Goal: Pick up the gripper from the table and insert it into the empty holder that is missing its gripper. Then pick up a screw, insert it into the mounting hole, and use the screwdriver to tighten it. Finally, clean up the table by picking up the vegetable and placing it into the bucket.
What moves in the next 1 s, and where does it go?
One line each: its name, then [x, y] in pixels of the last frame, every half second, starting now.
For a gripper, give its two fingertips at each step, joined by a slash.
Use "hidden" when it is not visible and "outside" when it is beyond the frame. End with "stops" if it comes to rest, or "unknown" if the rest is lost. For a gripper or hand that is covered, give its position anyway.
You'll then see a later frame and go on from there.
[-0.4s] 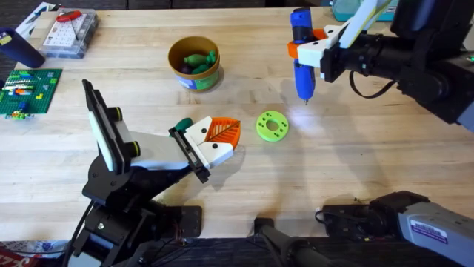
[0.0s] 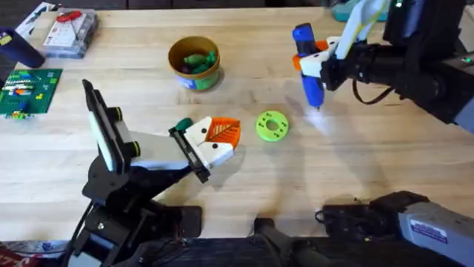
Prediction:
blue electric screwdriver: [309, 65] [313, 90] [311, 96]
right gripper: [293, 60]/[302, 47] [293, 89]/[304, 79] [285, 106]/[304, 77]

